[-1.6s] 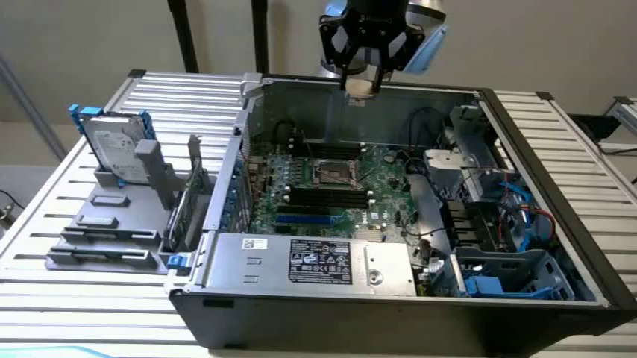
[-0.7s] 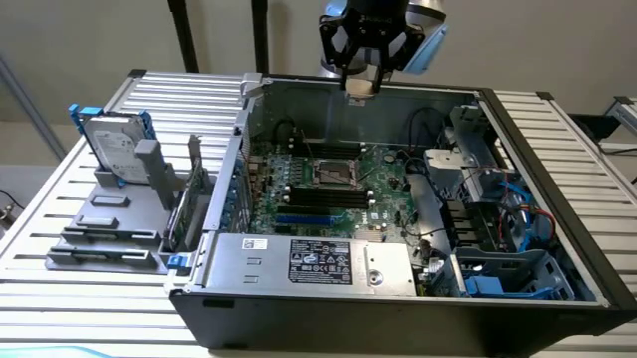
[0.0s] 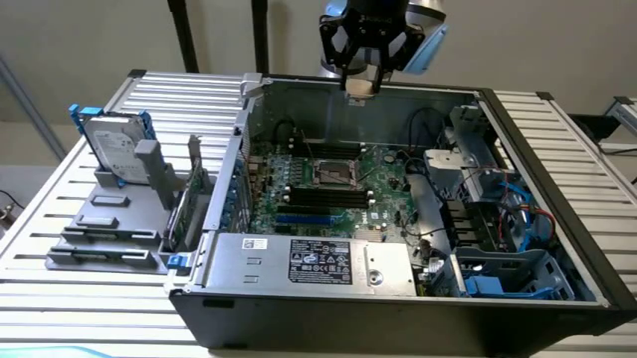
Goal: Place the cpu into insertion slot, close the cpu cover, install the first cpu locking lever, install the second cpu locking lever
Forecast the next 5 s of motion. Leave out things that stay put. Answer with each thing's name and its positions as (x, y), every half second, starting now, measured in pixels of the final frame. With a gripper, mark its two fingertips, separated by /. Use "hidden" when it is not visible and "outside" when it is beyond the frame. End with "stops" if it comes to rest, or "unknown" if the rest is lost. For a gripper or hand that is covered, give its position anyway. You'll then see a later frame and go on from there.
square silver cpu: (359, 88) (359, 88) (359, 89) (359, 91) (359, 93) (358, 95) (358, 97) (357, 100) (357, 103) (357, 107) (357, 110)
gripper: (372, 92)/(343, 89) (372, 92)/(343, 89) (372, 93)/(343, 89) (373, 95)/(344, 90) (372, 98)/(344, 91) (372, 101)/(344, 94) (371, 105)/(345, 96) (371, 108)/(346, 98) (371, 113)/(347, 101) (370, 117)/(348, 104) (369, 120)/(348, 107)

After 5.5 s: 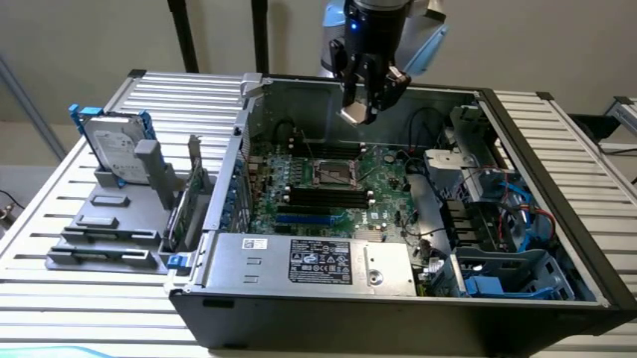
square silver cpu: (355, 113) (354, 116) (353, 119) (352, 121) (351, 124) (351, 127) (350, 129) (350, 132) (348, 136) (345, 140) (340, 145)
gripper: (367, 124)/(348, 109) (366, 127)/(349, 112) (364, 130)/(349, 114) (362, 133)/(349, 116) (360, 136)/(349, 119) (359, 139)/(350, 122) (357, 142)/(350, 125) (356, 145)/(349, 128) (353, 150)/(348, 132) (350, 154)/(346, 137) (344, 158)/(341, 141)

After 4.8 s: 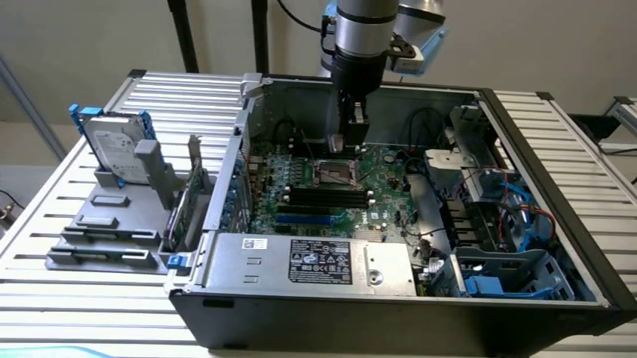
square silver cpu: (342, 143) (337, 148) (337, 150) (336, 153) (336, 156) (336, 160) (335, 164) (335, 167) stops
gripper: (346, 156)/(343, 139) (340, 160)/(338, 143) (340, 164)/(338, 147) (341, 167)/(339, 150) (341, 170)/(339, 153) (339, 174)/(338, 157) (339, 177)/(337, 161) (338, 180)/(337, 163) stops

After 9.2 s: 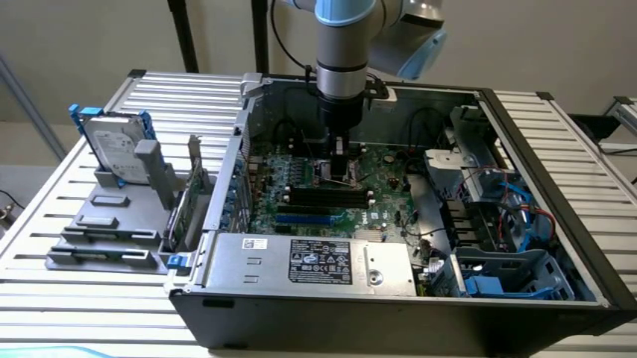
gripper: (336, 186)/(335, 168) (336, 183)/(336, 166) (333, 180)/(332, 165) (321, 178)/(321, 169) (313, 171)/(313, 170) (312, 170)/(312, 170) (312, 170)/(312, 170) (312, 170)/(312, 170) (313, 170)/(313, 170) (322, 170)/(322, 170) (335, 167)/(335, 166)

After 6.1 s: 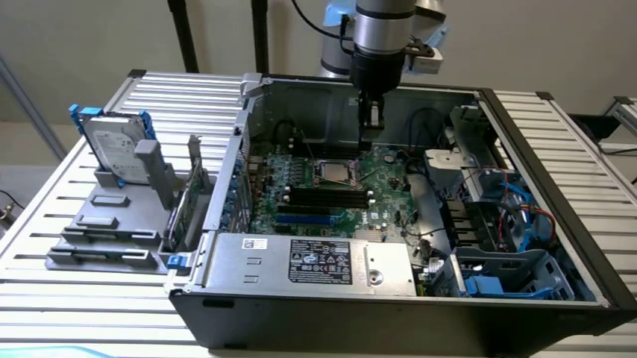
metal cpu socket cover: (367, 167) (367, 167) (367, 167) (367, 167) (367, 167) (367, 167) (364, 166) (360, 165) (357, 163) (349, 163) (343, 163)
gripper: (364, 152)/(364, 152) (377, 150)/(377, 150) (390, 151)/(390, 151) (395, 155)/(395, 155) (394, 159)/(394, 159) (392, 162)/(392, 162) (388, 164)/(388, 164) (383, 164)/(383, 164) (374, 164)/(374, 164) (363, 164)/(363, 164) (351, 164)/(351, 164)

